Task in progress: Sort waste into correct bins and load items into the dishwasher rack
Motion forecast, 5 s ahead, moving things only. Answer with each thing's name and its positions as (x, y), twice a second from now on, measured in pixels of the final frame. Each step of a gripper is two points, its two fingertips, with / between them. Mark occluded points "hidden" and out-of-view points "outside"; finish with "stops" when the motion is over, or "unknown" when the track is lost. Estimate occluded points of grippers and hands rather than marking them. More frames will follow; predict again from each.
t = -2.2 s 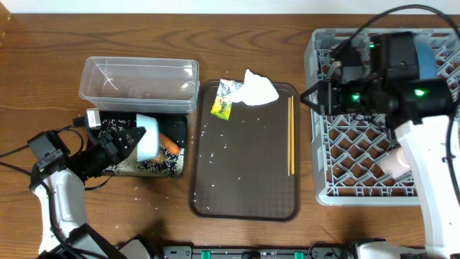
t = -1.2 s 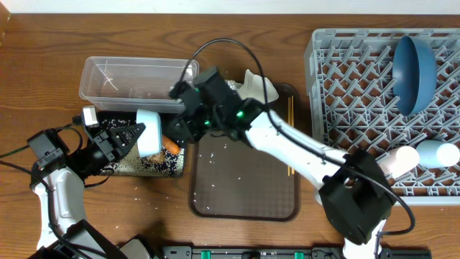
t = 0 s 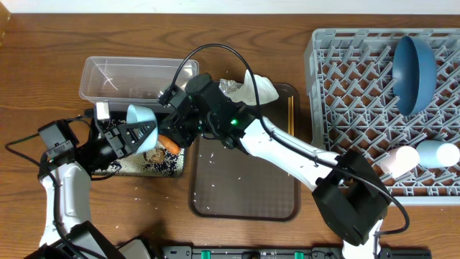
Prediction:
light blue bowl: (142, 129) (139, 134) (136, 139) (132, 143) (133, 145) (134, 143) (134, 136) (159, 112) (211, 80) (301, 71) (349, 88)
robot's left gripper: (155, 125)/(155, 124) (154, 123)/(154, 123) (129, 123)/(129, 123) (133, 128)/(132, 128) (135, 131)/(135, 130) (136, 125)/(135, 125) (140, 128)/(140, 128) (148, 105)/(148, 104) (225, 71)/(225, 71) (320, 58)/(321, 58) (369, 87)/(369, 87)
robot's right gripper: (157, 130)/(160, 126) (162, 134)/(176, 119) (177, 135)/(193, 113) (183, 137)/(200, 114) (185, 136)/(202, 114) (186, 137)/(204, 115) (186, 138)/(204, 116) (220, 113)/(240, 95) (316, 79)/(346, 73) (330, 83)/(360, 81) (329, 86)/(360, 84)

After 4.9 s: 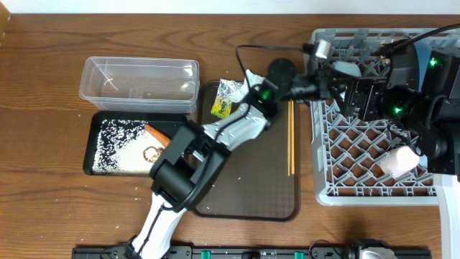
light blue bowl: (348, 83) (354, 111) stops
crumpled white napkin: (254, 89) (254, 89) (254, 89) (254, 89) (254, 89) (254, 89) (254, 89) hidden hidden hidden (171, 94)
yellow and silver foil wrapper: (226, 99) (226, 99) (226, 99) (226, 99) (226, 99) (226, 99) hidden hidden hidden (249, 99) (249, 99)
robot's left gripper: (362, 79)/(362, 79) (372, 100)/(372, 100) (349, 92)/(361, 81) (317, 71)/(325, 58) (270, 56)/(280, 38) (236, 68)/(267, 74) (250, 92)/(262, 98) (243, 77)/(243, 77) (171, 64)/(179, 65) (209, 78)/(228, 84) (237, 98)/(253, 105)
robot's right gripper: (329, 85)/(360, 83) (329, 89)/(359, 88) (329, 90)/(358, 89) (329, 89)/(358, 89) (317, 92)/(343, 91) (312, 88)/(338, 91) (312, 92)/(340, 95) stops

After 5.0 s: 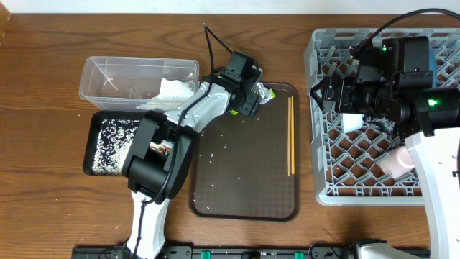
yellow and silver foil wrapper: (249, 99) (250, 99) (248, 100) (240, 94) (223, 78) (184, 82) (165, 95) hidden (165, 95) stops
wooden chopstick: (289, 136) (289, 136) (289, 136) (289, 136) (289, 136) (289, 136) (289, 136) (289, 136) (287, 136) (280, 135) (278, 124)
robot's left gripper: (237, 98)/(253, 105) (241, 106)/(242, 106) (228, 85)/(250, 96) (237, 101)/(238, 101) (215, 71)/(216, 72) (154, 72)/(169, 79) (132, 57)/(171, 63) (152, 109)/(191, 109) (127, 116)/(167, 110) (122, 116)/(163, 110) (122, 116)/(163, 110)
robot's right gripper: (312, 92)/(343, 95) (312, 92)/(343, 95) (312, 93)/(344, 96) (312, 94)/(343, 98) (313, 93)/(344, 96) (314, 92)/(346, 96) (301, 99)/(325, 98) (275, 118)/(292, 118) (275, 138)/(289, 139) (280, 138)/(280, 138) (278, 124)/(278, 124)

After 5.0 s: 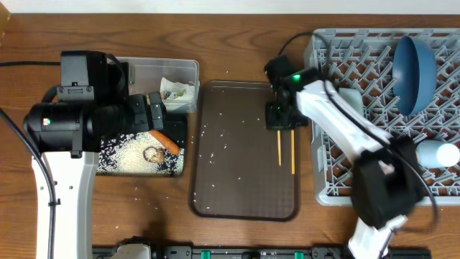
light blue bowl: (351, 110) (351, 110) (351, 110) (346, 111) (326, 115) (331, 115) stops
wooden chopstick: (278, 124) (344, 86) (376, 95) (356, 123) stops
wooden chopstick: (293, 135) (293, 135) (293, 135) (293, 135) (293, 135) (293, 135) (293, 135) (291, 135) (286, 135) (291, 111) (332, 79)
robot's right gripper: (278, 124)/(278, 124) (347, 94)/(347, 94) (377, 99)/(377, 99) (357, 94)/(371, 94) (273, 113)/(287, 111) (272, 126)/(286, 125) (279, 136)/(290, 136) (286, 133)/(298, 131) (284, 137)/(288, 137) (277, 122)/(277, 122) (357, 75)/(357, 75)

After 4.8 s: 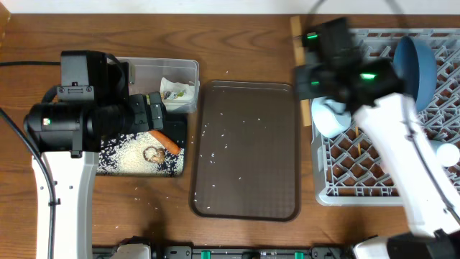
wooden chopstick: (301, 71) (379, 91) (368, 98) (364, 101) stops
robot's left gripper: (122, 116)/(163, 110) (122, 116)/(163, 110) (122, 116)/(163, 110) (122, 116)/(163, 110) (122, 116)/(163, 110) (122, 116)/(163, 110) (122, 117)/(163, 110) (122, 116)/(163, 110) (122, 116)/(163, 110) (122, 118)/(163, 112) (109, 107)/(155, 106)
robot's right gripper: (307, 79)/(307, 79) (378, 91)/(379, 91) (343, 85)/(368, 84) (283, 121)/(320, 103) (315, 107)/(364, 81) (310, 147)/(352, 125) (304, 158)/(341, 139) (299, 161)/(335, 144) (298, 164)/(332, 147) stops

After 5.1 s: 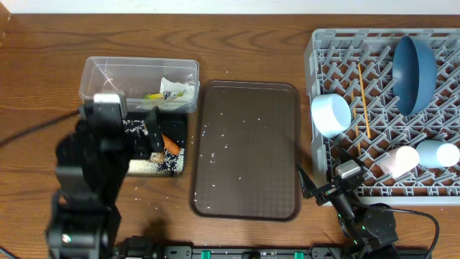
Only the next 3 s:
robot's left gripper: (110, 109)/(155, 108) (121, 141)/(162, 142) (131, 145)/(169, 146) stops

